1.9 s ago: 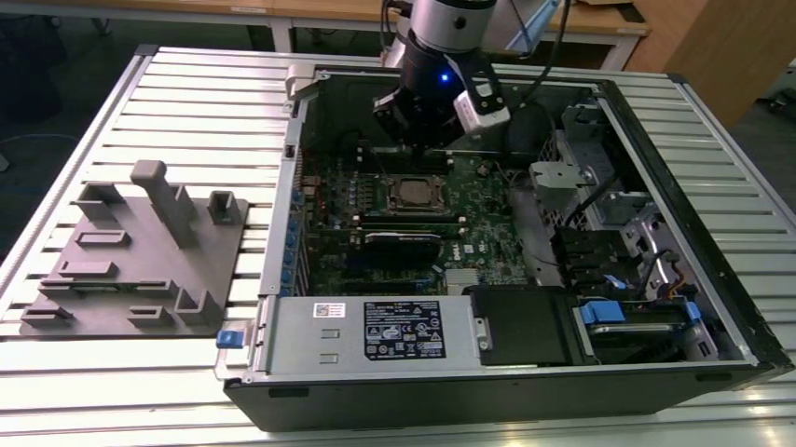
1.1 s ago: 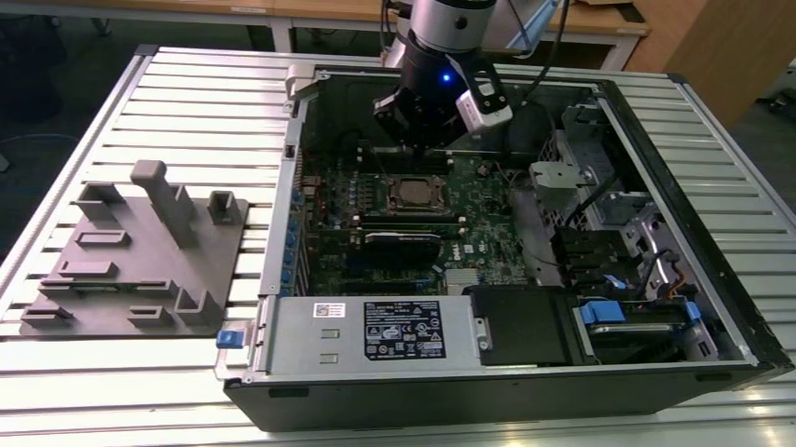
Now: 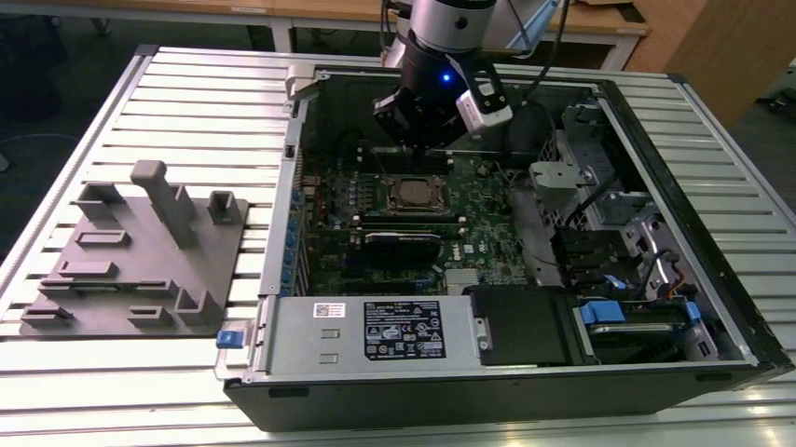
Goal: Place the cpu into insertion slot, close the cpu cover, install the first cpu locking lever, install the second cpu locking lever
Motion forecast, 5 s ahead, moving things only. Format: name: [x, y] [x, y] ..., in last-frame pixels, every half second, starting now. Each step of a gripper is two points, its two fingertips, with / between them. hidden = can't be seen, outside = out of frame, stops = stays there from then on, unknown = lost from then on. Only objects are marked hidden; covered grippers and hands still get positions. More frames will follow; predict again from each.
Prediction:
gripper: [415, 167]/[414, 167] [415, 167]/[414, 167] [419, 168]/[418, 168] [419, 167]/[419, 167] [420, 165]/[419, 165] [421, 164]/[421, 164] [418, 165]/[418, 165] [413, 165]/[413, 165] [406, 165]/[406, 165] [399, 167]/[399, 167] [395, 169]/[395, 169]

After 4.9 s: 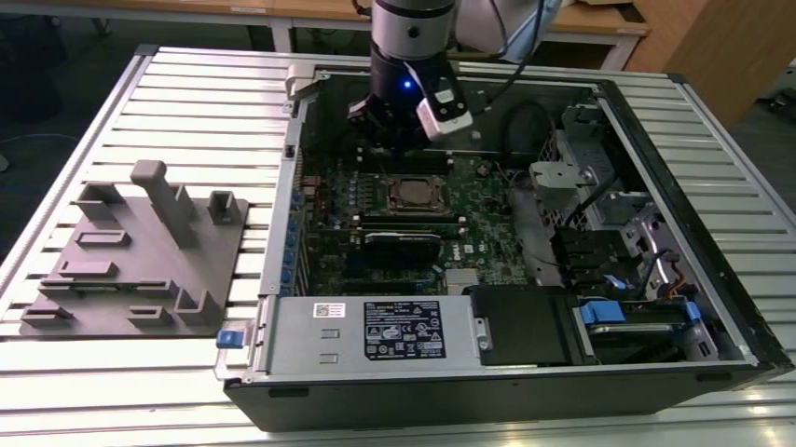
gripper: [397, 169]/[396, 169] [391, 169]/[391, 169] [390, 169]/[390, 169] [390, 169]/[390, 169] [390, 169]/[390, 169] [385, 169]/[384, 169] [378, 169]/[378, 169] [373, 169]/[373, 168] stops

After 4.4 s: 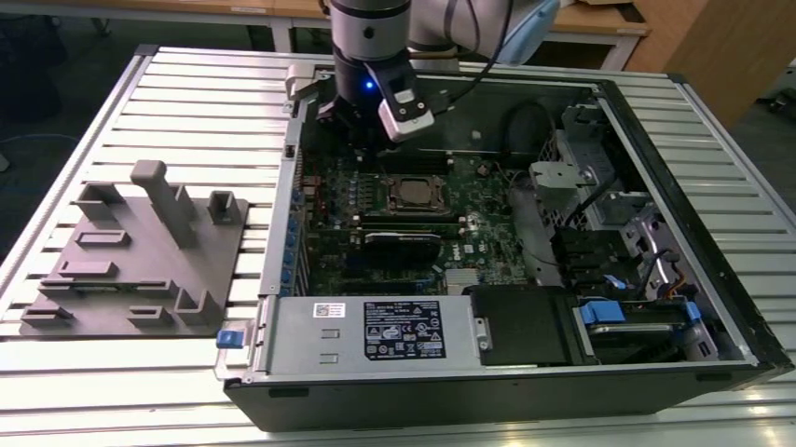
gripper: [371, 169]/[371, 169] [370, 169]/[369, 169] [368, 167]/[367, 167] [367, 164]/[366, 164] [365, 161]/[364, 161] [363, 159]/[363, 159] stops

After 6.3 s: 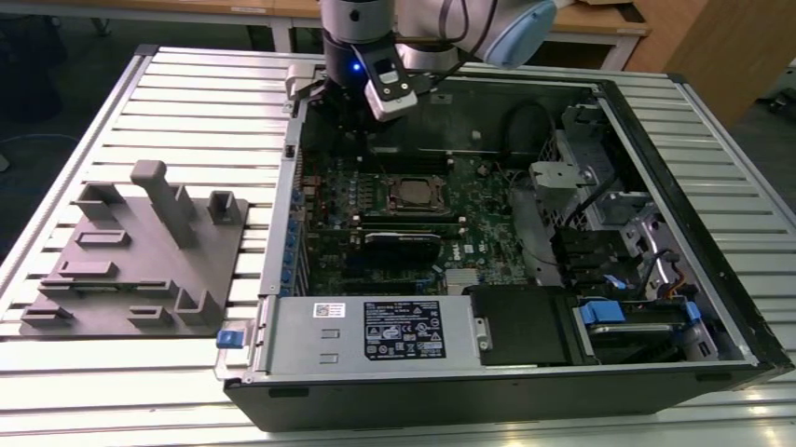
gripper: [362, 152]/[361, 152] [364, 152]/[363, 152] [366, 152]/[365, 152] [367, 151]/[367, 151] [368, 150]/[368, 150] [371, 150]/[370, 150] [373, 149]/[373, 149] [374, 149]/[374, 149] stops

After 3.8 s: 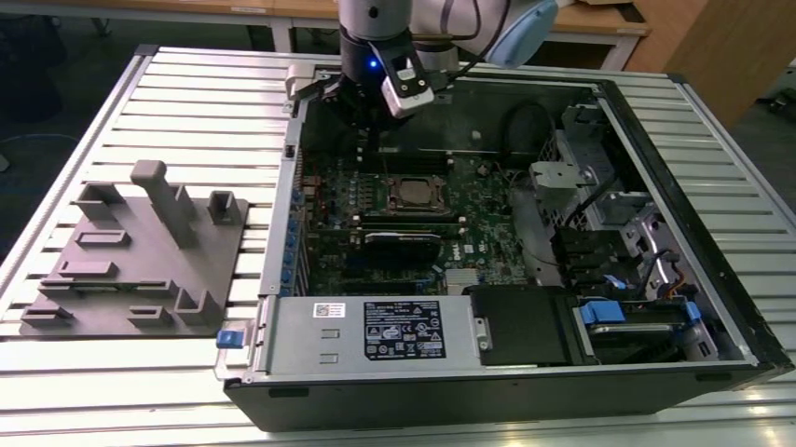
metal CPU locking lever: [382, 155] [383, 155] [385, 155] [386, 154] [388, 154] [389, 154] [393, 155] [405, 162] stops

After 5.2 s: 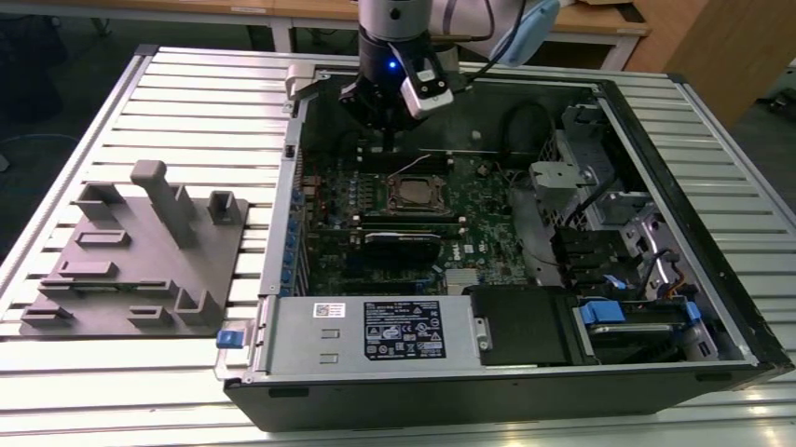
gripper: [388, 149]/[388, 149] [388, 148]/[388, 148] [389, 147]/[388, 147] [389, 149]/[388, 149] [389, 150]/[389, 150] [390, 154]/[389, 154] [390, 158]/[389, 158] [391, 161]/[390, 161] stops

